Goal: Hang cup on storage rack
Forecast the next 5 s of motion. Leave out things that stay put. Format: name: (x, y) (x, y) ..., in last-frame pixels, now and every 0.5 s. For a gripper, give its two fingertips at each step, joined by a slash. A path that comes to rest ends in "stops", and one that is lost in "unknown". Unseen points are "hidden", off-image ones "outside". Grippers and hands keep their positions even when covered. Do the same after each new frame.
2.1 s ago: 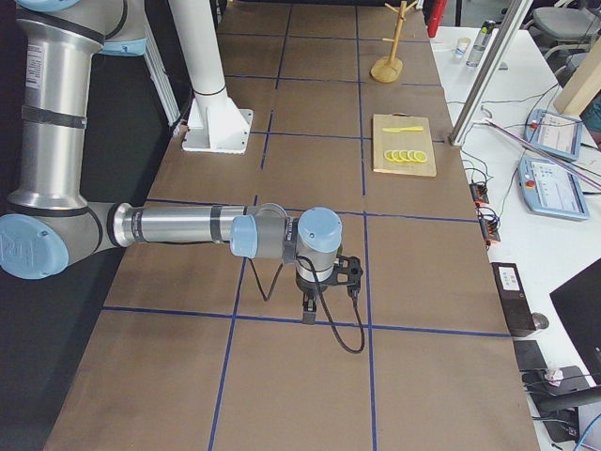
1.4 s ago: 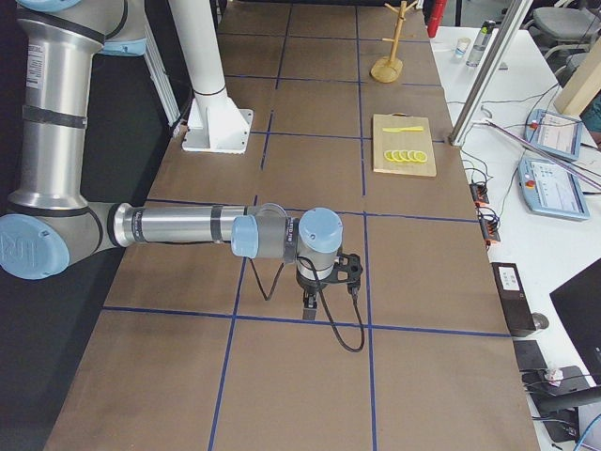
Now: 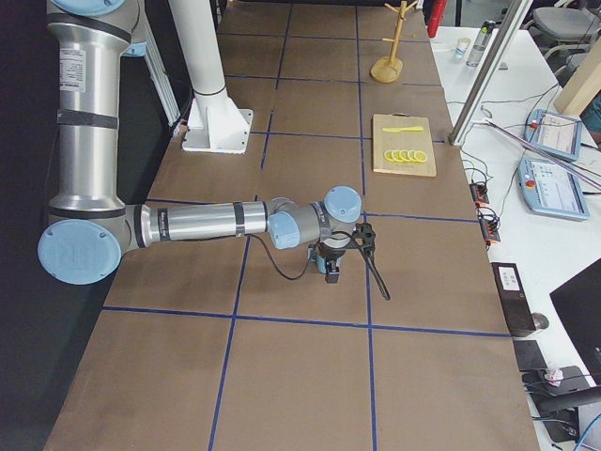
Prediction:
blue-gray cup: (325, 260) (325, 260) (325, 260) (326, 249) (329, 202) (330, 154) (329, 131) (330, 131) (330, 130) hidden hidden
robot's left gripper: outside outside outside outside outside outside outside outside (341, 1)/(333, 9) (339, 35)/(329, 39) (339, 62)/(326, 67)
robot's right gripper: (325, 250)/(328, 278) (333, 251)/(336, 277) (330, 255)/(333, 279) (331, 257)/(332, 261) (333, 202)/(333, 203) (325, 149)/(324, 150) (325, 130)/(324, 131) (327, 130)/(327, 131) (335, 118)/(330, 129) (347, 124)/(340, 144) (357, 146)/(350, 167)

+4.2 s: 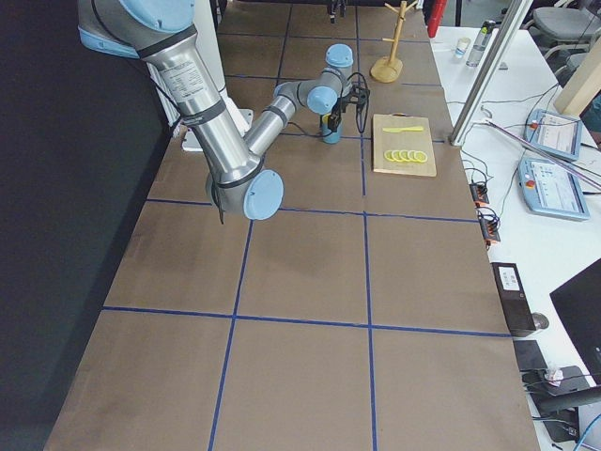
robot's left gripper: (340, 16)/(331, 22) (339, 50)/(328, 53) (339, 73)/(325, 79) (337, 92)/(321, 98) (331, 105)/(316, 110) (327, 111)/(313, 117) (328, 117)/(315, 123) (327, 120)/(317, 124) (325, 122)/(319, 124) (328, 119)/(325, 120) (344, 102)/(342, 103)
robot's right gripper: (342, 113)/(334, 131) (353, 137)/(346, 158) (358, 148)/(351, 170) stops

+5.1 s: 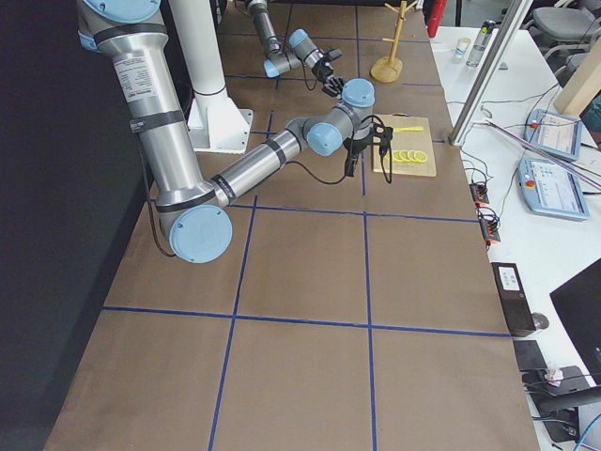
blue-gray cup: hidden hidden (380, 57) (387, 45) (396, 29) (402, 23) stops
robot's left gripper: (346, 99)/(343, 101) (355, 85)/(354, 85) (363, 65)/(363, 64) (374, 43)/(376, 40) (383, 28)/(385, 24) (391, 21)/(393, 16) (390, 20)/(392, 16) (390, 18)/(393, 14) (389, 20)/(391, 15) (387, 21)/(390, 16) (382, 27)/(390, 10)

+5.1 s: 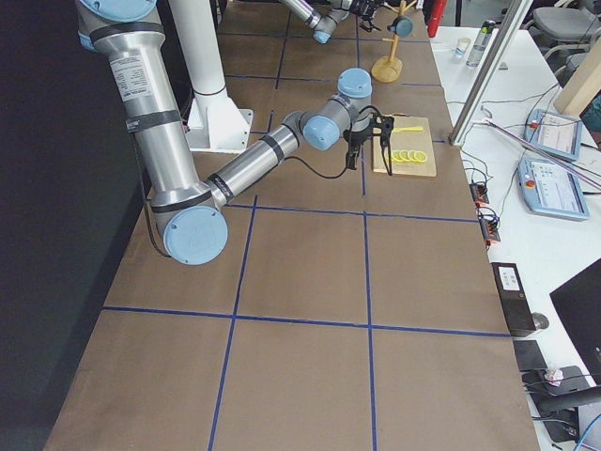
robot's left gripper: (380, 27)/(389, 8) (371, 28)/(377, 12) (370, 24)/(372, 17) (371, 17)/(369, 23) (365, 12)/(363, 21) (355, 15)/(354, 21) (356, 5)/(356, 11) outside/(340, 0) outside/(327, 1) outside/(325, 1) outside
robot's right gripper: (360, 145)/(353, 168) (360, 145)/(353, 168) (362, 147)/(355, 170) (362, 154)/(355, 177) (356, 179)/(353, 203) (351, 202)/(348, 227) (347, 223)/(348, 249) (343, 253)/(343, 282) (340, 265)/(341, 295) (338, 268)/(341, 299) (337, 270)/(341, 300)

